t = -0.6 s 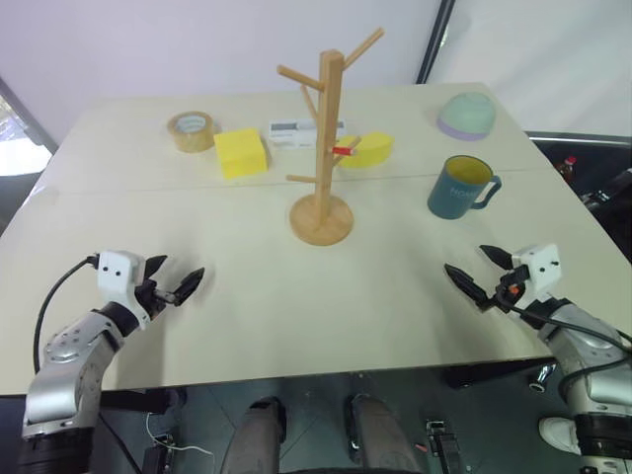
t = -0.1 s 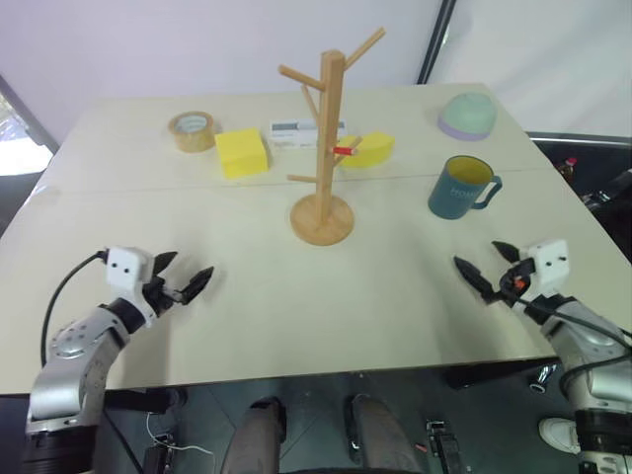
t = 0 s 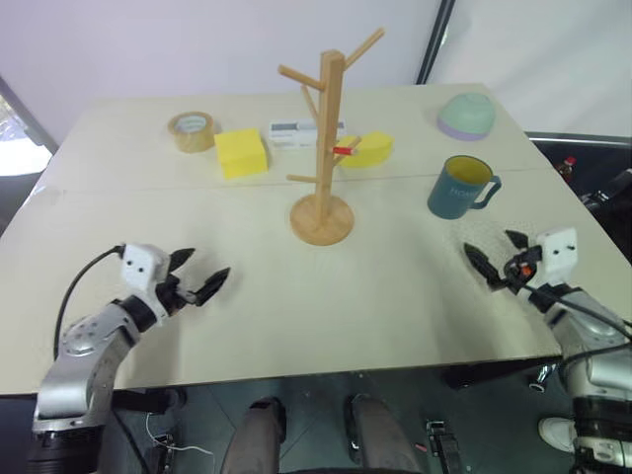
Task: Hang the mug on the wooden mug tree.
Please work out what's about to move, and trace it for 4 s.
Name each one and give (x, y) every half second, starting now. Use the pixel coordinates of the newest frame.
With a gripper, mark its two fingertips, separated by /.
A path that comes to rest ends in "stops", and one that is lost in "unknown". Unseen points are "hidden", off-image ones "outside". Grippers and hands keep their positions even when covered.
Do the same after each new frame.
teal mug with yellow interior: (462, 187) (456, 185) (450, 183) (447, 183) (424, 193) (374, 199) (338, 185) (326, 187) (329, 186)
left gripper: (196, 249)/(230, 268) (252, 255)/(280, 286) (296, 260)/(320, 301) (295, 259)/(319, 299) (268, 252)/(294, 288) (229, 241)/(258, 269) (227, 238)/(257, 267) (225, 237)/(256, 266) (205, 233)/(239, 253)
right gripper: (464, 243)/(505, 231) (468, 221)/(501, 212) (469, 200)/(495, 194) (464, 190)/(481, 183) (446, 184)/(452, 176) (397, 169)/(400, 162) (357, 148)/(359, 141) (342, 151)/(346, 145) (375, 193)/(394, 169)

